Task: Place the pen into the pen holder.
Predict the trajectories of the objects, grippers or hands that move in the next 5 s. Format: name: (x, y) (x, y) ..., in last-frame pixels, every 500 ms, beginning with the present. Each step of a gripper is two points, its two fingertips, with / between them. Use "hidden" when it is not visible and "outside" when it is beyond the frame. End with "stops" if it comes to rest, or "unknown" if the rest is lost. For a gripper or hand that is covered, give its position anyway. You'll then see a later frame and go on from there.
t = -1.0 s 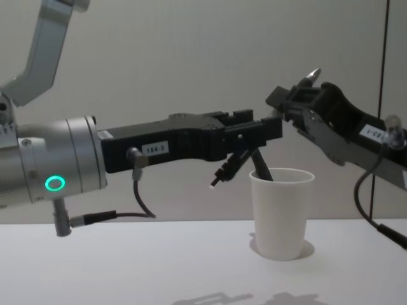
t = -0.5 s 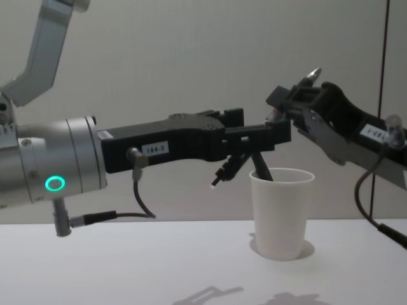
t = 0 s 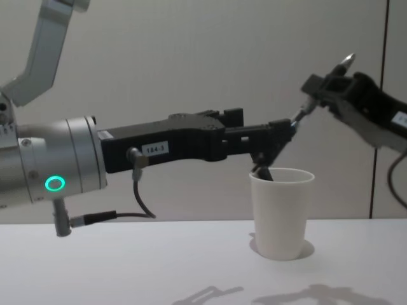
black pen with silver tip: (303, 113) (318, 105) (333, 97) (341, 96) (317, 124) (296, 167) (284, 206) stops
left gripper: (287, 130)/(238, 118) (287, 130)/(238, 118) (287, 130)/(238, 118) (287, 130)/(238, 118) (287, 130)/(238, 118) (287, 130)/(238, 118) (287, 130)/(238, 118) (287, 130)/(238, 118) (285, 132)/(237, 119) (276, 140)/(226, 125) (258, 152)/(204, 135)
right gripper: (307, 86)/(317, 83) (318, 81)/(328, 79) (329, 76)/(339, 76) (333, 77)/(343, 77) (312, 102)/(321, 103) (292, 120)/(308, 119) (278, 126)/(311, 123) (278, 118)/(323, 115) (291, 105)/(338, 104) (304, 116)/(353, 115) (326, 143)/(379, 138)

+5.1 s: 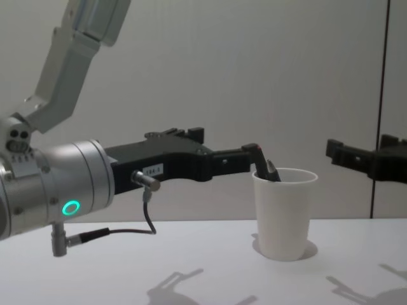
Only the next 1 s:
left gripper: (254, 154)/(200, 136) (230, 157)/(174, 139) (207, 156)/(148, 137)
right gripper: (331, 148)/(385, 142) (350, 167)/(406, 158) (351, 168)/(406, 159)

